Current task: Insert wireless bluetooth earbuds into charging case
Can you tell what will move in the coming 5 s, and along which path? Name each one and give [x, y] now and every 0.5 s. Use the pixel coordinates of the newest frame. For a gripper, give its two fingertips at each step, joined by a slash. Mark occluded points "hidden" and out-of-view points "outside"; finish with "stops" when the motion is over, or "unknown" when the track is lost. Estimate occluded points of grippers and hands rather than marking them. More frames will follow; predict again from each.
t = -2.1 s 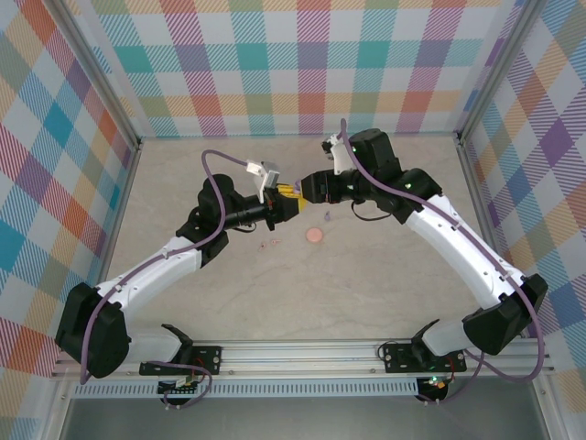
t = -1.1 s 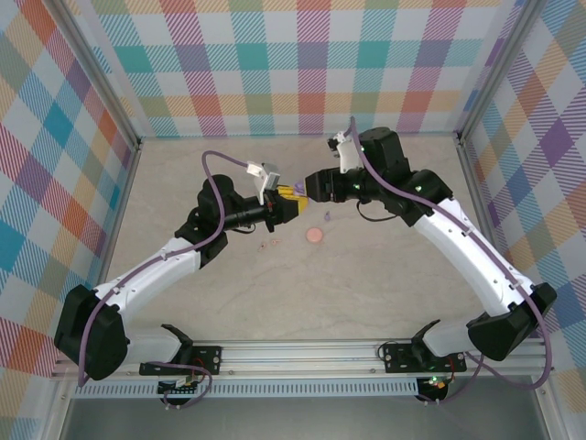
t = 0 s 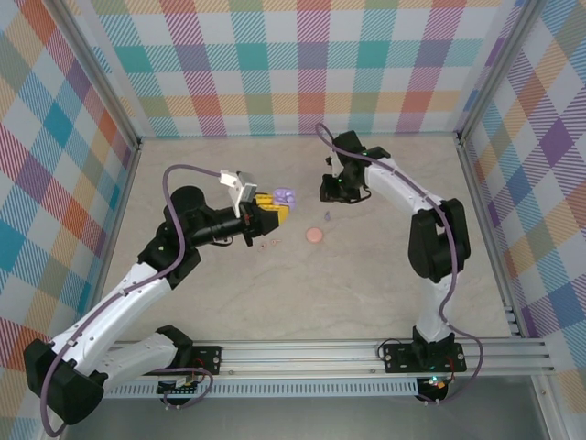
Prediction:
robot's right gripper: [327, 197]/[333, 197] [322, 201]/[326, 201] [326, 208]/[330, 208] [331, 213]/[335, 212] [337, 219]/[342, 219] [343, 218]/[347, 218] [340, 224]/[344, 223] [344, 226]/[348, 225] [328, 218]/[343, 220] [324, 223]/[338, 226] [323, 227]/[337, 231]

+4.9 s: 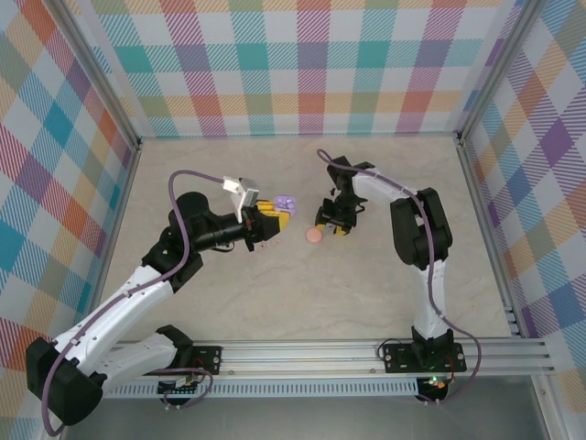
robot's right gripper: [323, 227]/[337, 231] [325, 223]/[337, 226] [329, 224]/[337, 225] [330, 224]/[338, 224] [331, 224]/[338, 224] [332, 223]/[337, 223] [338, 228]/[343, 227] stops

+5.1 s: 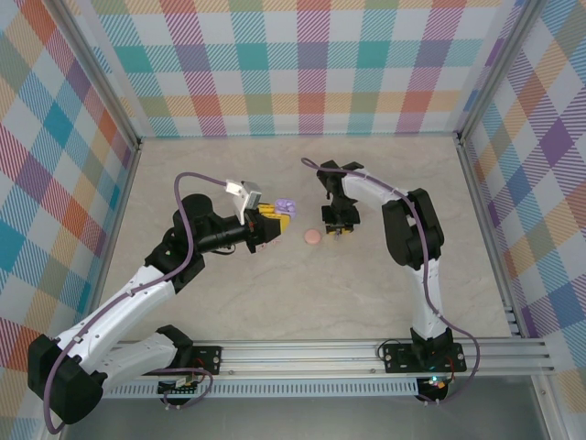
purple charging case: [285, 208] [283, 209] [287, 215] [291, 225] [292, 225] [292, 224] [292, 224] [292, 225] [292, 226] [301, 229] [308, 229]
purple earbud: [280, 204] [280, 205] [284, 213] [288, 222] [289, 221] [289, 221] [289, 220] [289, 221] [290, 222] [299, 225] [306, 224]
purple earbud: [337, 235] [340, 236] [344, 231] [342, 234] [344, 238] [345, 241] [345, 241] [345, 243] [348, 244] [343, 233] [332, 225]
robot's left gripper: [283, 212]/[287, 216] [282, 212]/[286, 216] [285, 219]/[289, 221] [290, 229]/[294, 230] [290, 228]/[295, 229] [290, 228]/[294, 229] [290, 227]/[294, 228] [289, 227]/[294, 229] [291, 228]/[295, 230] [301, 233]/[304, 235] [306, 231]/[309, 234]
robot's right gripper: [337, 231]/[344, 230] [340, 231]/[344, 231] [344, 226]/[349, 226] [343, 228]/[348, 228] [344, 237]/[352, 237] [344, 237]/[353, 237] [344, 238]/[352, 238] [345, 238]/[349, 238] [349, 241]/[353, 241] [345, 226]/[349, 227] [332, 213]/[336, 213]

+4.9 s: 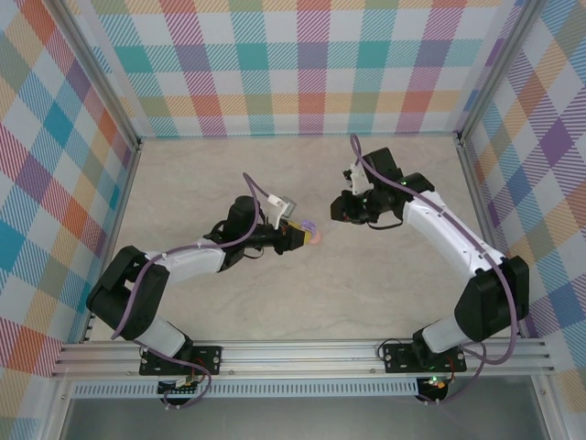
purple charging case: [308, 229] [311, 228] [312, 227] [312, 227] [312, 226] [313, 224] [313, 224] [309, 216] stops
purple earbud: [306, 225] [308, 223] [309, 223] [309, 222] [309, 221] hidden hidden [307, 212] stops
purple earbud: [333, 225] [326, 224] [321, 224] [319, 224] [317, 224] hidden hidden [314, 215] stops
robot's left gripper: [306, 231]/[309, 234] [309, 229]/[311, 233] [310, 228]/[312, 232] [311, 227]/[313, 232] [311, 227]/[313, 231] [312, 225]/[314, 229] [312, 223]/[315, 227] [310, 218]/[312, 223] stops
robot's right gripper: [335, 214]/[338, 215] [323, 211]/[327, 210] [319, 210]/[323, 210] [317, 213]/[321, 212] [315, 214]/[319, 213] [312, 216]/[320, 214] [310, 213]/[325, 208] [321, 206]/[327, 204] [320, 207]/[322, 207] [316, 210]/[319, 209] [336, 198]/[341, 198]

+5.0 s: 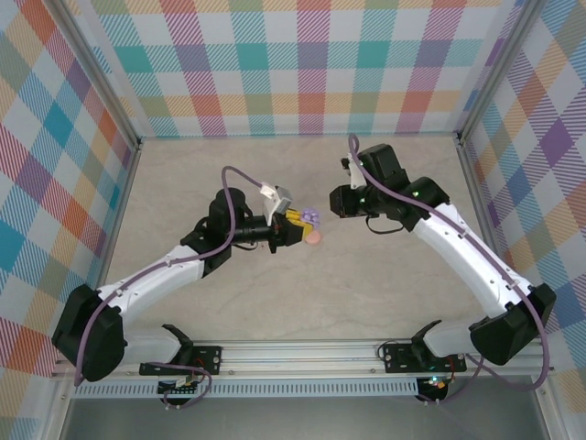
purple charging case: [309, 218] [309, 216] [301, 207] [293, 197] [285, 187] [284, 192] [284, 197] [284, 202] hidden hidden [284, 202]
robot's left gripper: [308, 220]/[310, 225] [307, 219]/[309, 225] [310, 219]/[312, 224] [307, 214]/[310, 217] [282, 189]/[286, 189] [285, 195]/[289, 194] [277, 204]/[288, 201] [263, 196]/[279, 195] [284, 204]/[295, 204] [298, 221]/[307, 221] [299, 232]/[307, 231]
robot's right gripper: [336, 198]/[341, 198] [322, 207]/[324, 207] [317, 203]/[319, 203] [332, 203]/[335, 203] [341, 206]/[346, 206] [342, 209]/[348, 209] [342, 211]/[348, 211] [338, 222]/[346, 221] [325, 237]/[335, 238] [319, 242]/[325, 245] [317, 240]/[323, 242]

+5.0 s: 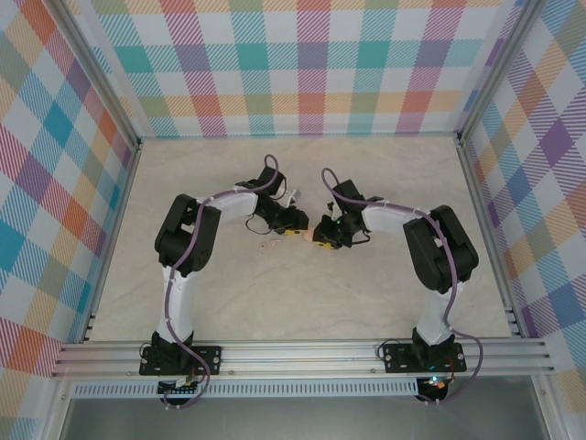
pink charging case: [311, 235] [311, 234] [311, 234] [310, 234] [309, 234] [309, 233] [309, 220] [310, 205] [312, 193] stops
robot's left gripper: [299, 231]/[307, 231] [298, 233]/[307, 232] [298, 229]/[307, 227] [300, 230]/[309, 228] [302, 234]/[309, 231] [306, 232]/[310, 231] [300, 202]/[303, 202] [300, 183]/[302, 185] [309, 192]/[310, 195] stops
robot's right gripper: [317, 240]/[323, 241] [321, 238]/[326, 240] [319, 232]/[324, 234] [318, 234]/[323, 236] [318, 233]/[322, 235] [319, 232]/[324, 234] [335, 199]/[343, 203] [326, 192]/[333, 192] [320, 190]/[325, 185] [319, 192]/[322, 189] [319, 193]/[322, 190]

